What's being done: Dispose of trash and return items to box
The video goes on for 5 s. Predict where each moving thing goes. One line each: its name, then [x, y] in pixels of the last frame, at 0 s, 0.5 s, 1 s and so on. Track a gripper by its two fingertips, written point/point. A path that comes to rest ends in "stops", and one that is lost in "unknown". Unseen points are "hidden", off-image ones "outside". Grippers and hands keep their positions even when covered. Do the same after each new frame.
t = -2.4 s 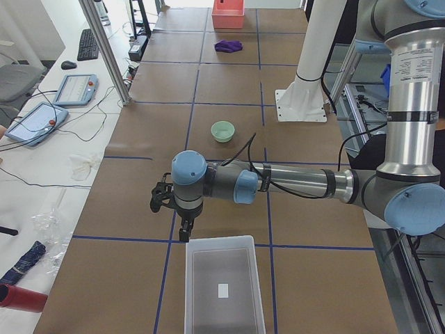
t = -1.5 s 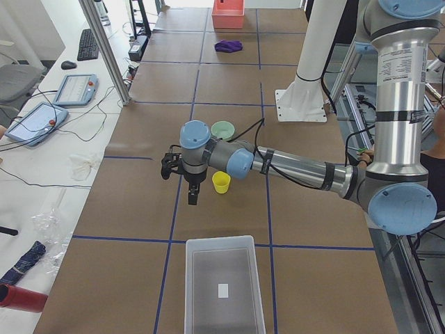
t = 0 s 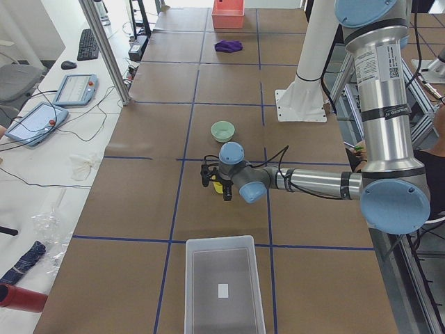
yellow cup: [221, 182] [221, 181] [219, 180] [214, 180] [207, 182] [190, 193] [187, 220] [186, 243] [195, 252] [200, 261] [203, 265]
robot's left gripper: [225, 198]/[224, 181] [223, 193]/[222, 190] [222, 180]/[222, 179] [222, 176]/[222, 176] [206, 189]/[206, 189] [186, 199]/[186, 199] [176, 235]/[176, 234] [180, 250]/[181, 249] [190, 259]/[191, 258] [198, 272]/[198, 271] [201, 273]/[202, 272]
robot's right gripper: [221, 3]/outside [221, 3]/outside [220, 2]/outside [219, 5]/[219, 0] [218, 15]/[218, 10] [217, 23]/[217, 17] [217, 27]/[217, 21] [219, 36]/[219, 29] [222, 46]/[222, 40] [225, 47]/[225, 41] [226, 47]/[227, 41]

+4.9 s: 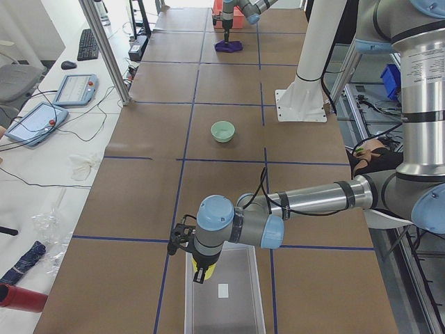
yellow cup: [204, 266] [203, 260] [202, 254] [209, 253] [214, 259] stops
purple cloth: [228, 46] [227, 45] [225, 42] [216, 30] [214, 19] [212, 12] [214, 7] [221, 6] [227, 6] [230, 14] [230, 14]
robot's left gripper: [201, 274]/[201, 273] [201, 272]/[202, 271] [200, 261]/[200, 260] [207, 261]/[208, 260] [213, 266]/[213, 264] [207, 271]/[212, 253] [188, 240]/[197, 218] [192, 194]/[195, 174] [207, 171]/[207, 151] [220, 150]/[217, 132] [229, 140]/[225, 125]
robot's right gripper: [226, 47]/[227, 41] [226, 47]/[226, 44] [223, 41]/[223, 40] [217, 27]/[217, 26] [214, 14]/[214, 14] [212, 8]/[212, 8] outside outside [226, 0]/outside [228, 4]/outside [226, 6]/outside

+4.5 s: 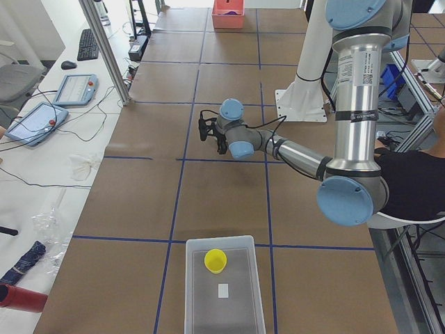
light green bowl: hidden hidden [222, 131] [223, 131] [216, 129] [207, 126] [200, 156] [192, 191] [185, 227] [197, 256] [211, 284]
robot's left gripper: [218, 151]/[216, 134] [229, 140]/[225, 125] [230, 142]/[226, 129] [227, 142]/[226, 138] [225, 131]/[224, 131] [210, 133]/[210, 133] [197, 154]/[197, 154] [181, 191]/[181, 191] [177, 238]/[177, 237] [204, 284]/[204, 283] [219, 319]/[220, 319]
robot's right gripper: [228, 4]/[226, 0] [227, 6]/outside [223, 9]/[224, 4] [223, 9]/[224, 4] [219, 13]/[221, 8] [218, 14]/[220, 8] [220, 10]/[221, 5] [224, 6]/[224, 2] stops

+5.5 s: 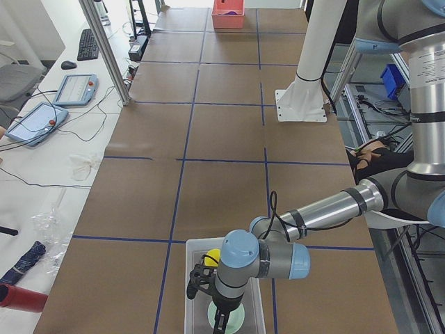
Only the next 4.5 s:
robot's left gripper: [217, 333]/[222, 313] [206, 324]/[214, 294] [195, 277]/[202, 249] [188, 248]/[193, 221] [188, 243]/[193, 217] stops

